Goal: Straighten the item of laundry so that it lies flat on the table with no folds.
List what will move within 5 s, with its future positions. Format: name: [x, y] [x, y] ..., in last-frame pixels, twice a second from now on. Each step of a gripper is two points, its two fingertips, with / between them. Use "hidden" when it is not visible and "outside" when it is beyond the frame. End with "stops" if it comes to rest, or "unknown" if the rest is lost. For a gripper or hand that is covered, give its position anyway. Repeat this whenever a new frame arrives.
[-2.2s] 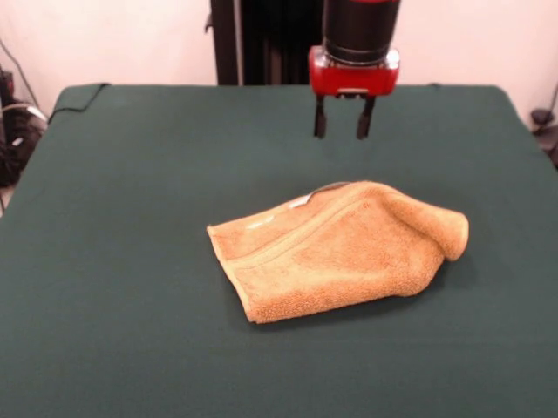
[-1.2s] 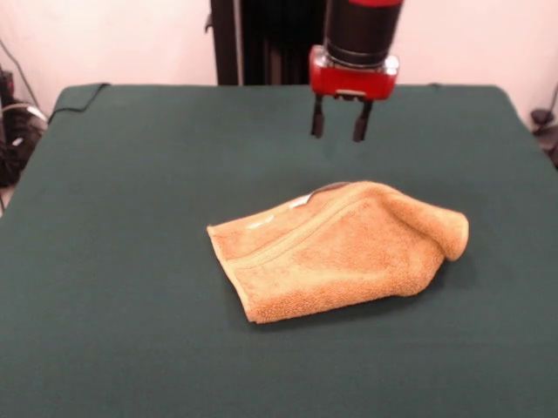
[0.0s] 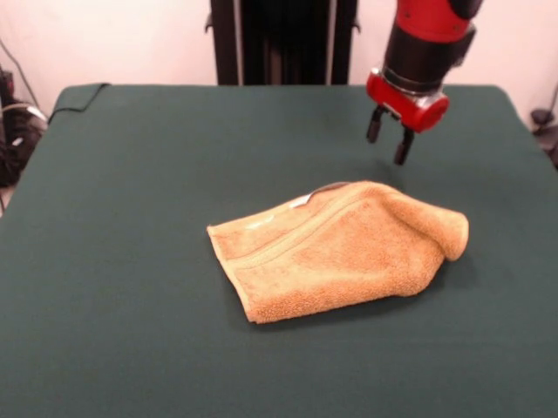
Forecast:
gripper: [391, 162]/[371, 145] [368, 177]/[350, 160] [371, 188]/[352, 170] [371, 190]/[352, 172] [396, 192]/[374, 173] [432, 169]/[407, 148] [437, 178]/[409, 156] [395, 216]/[368, 194] [371, 240]/[344, 218] [370, 236]/[343, 215] [384, 233]/[357, 212]

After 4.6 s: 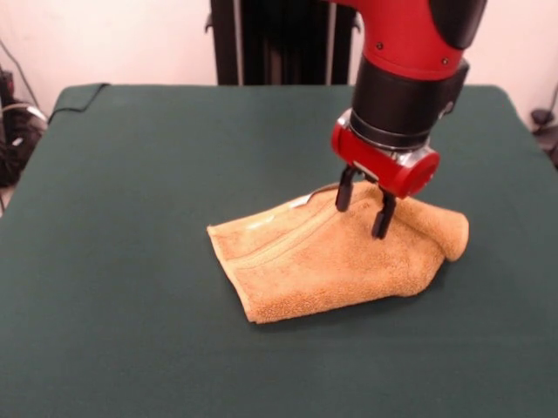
orange towel: [337, 250] [337, 250] [336, 249] [335, 242] [341, 233] stops
gripper: [370, 236]/[343, 215] [385, 233]/[358, 212] [391, 226]/[364, 205] [387, 218]/[362, 197] [391, 199]/[366, 179] [386, 171]/[362, 150] [380, 184]/[356, 164] [371, 201]/[346, 182] [370, 202]/[345, 183] [360, 207]/[337, 188] [353, 199]/[353, 199]

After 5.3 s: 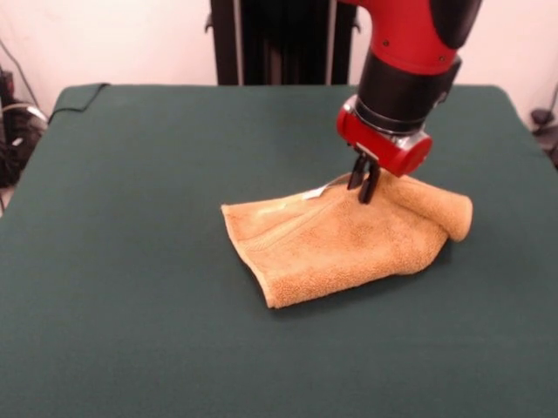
orange towel: [345, 234] [352, 227] [364, 210] [364, 211] [361, 209] [362, 207] [368, 219] [376, 242] [381, 251] [387, 249] [380, 230]
gripper: [355, 199]/[355, 199] [363, 188]/[363, 188] [380, 167]/[380, 167] [378, 168]/[378, 168] [372, 170]/[372, 170] [376, 168]/[376, 168] [384, 191]/[384, 191] [397, 212]/[397, 212] [405, 221]/[405, 221] [414, 214]/[414, 214] [405, 183]/[405, 183]

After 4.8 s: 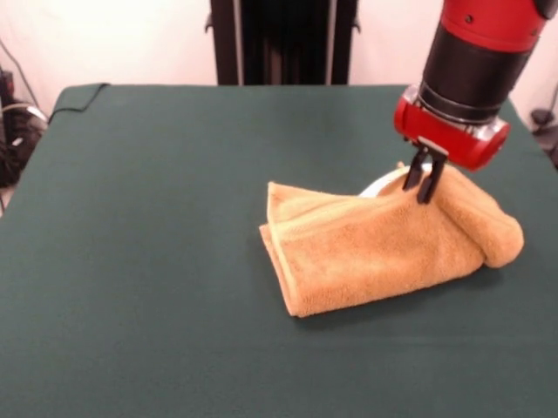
orange towel: [389, 240] [367, 215] [328, 198] [304, 180] [298, 171] [298, 173] [250, 204] [223, 232] [231, 244] [243, 248] [252, 241]
gripper: [414, 200]/[414, 200] [392, 167]/[392, 167] [349, 146]/[349, 146] [326, 125]/[326, 125] [319, 116]/[319, 116] [323, 118]/[323, 118] [272, 142]/[272, 142] [230, 175]/[230, 175] [257, 192]/[257, 192] [282, 199]/[282, 199] [285, 187]/[285, 187]

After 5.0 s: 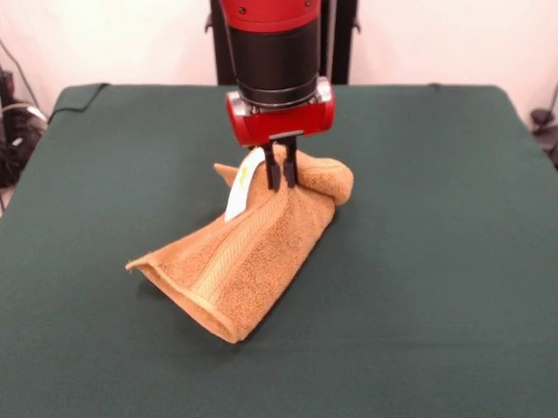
orange towel: [252, 241] [258, 229] [267, 221] [274, 224] [280, 229] [286, 235] [292, 239] [296, 241] [296, 241] [299, 238] [294, 239]
gripper: [285, 187]/[285, 187] [287, 171]/[287, 171] [293, 160]/[293, 160] [299, 164]/[299, 164] [302, 172]/[302, 172] [308, 179]/[308, 179] [318, 187]/[318, 187] [323, 192]/[323, 192] [345, 180]/[318, 197] [362, 162]/[334, 176] [388, 98]/[354, 97]

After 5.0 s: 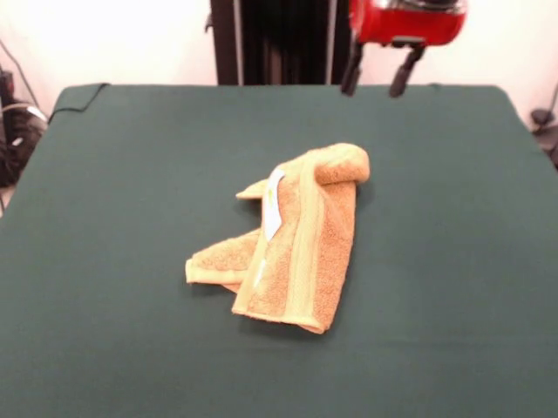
gripper: [386, 99]/[352, 98] [386, 122]/[352, 109] [345, 205]/[315, 194] [330, 217]/[302, 206] [340, 183]/[310, 170] [328, 154]/[296, 139] [269, 169]/[240, 153] [243, 196]/[214, 181] [274, 215]/[243, 203] [293, 224]/[263, 212] [293, 227]/[263, 216]

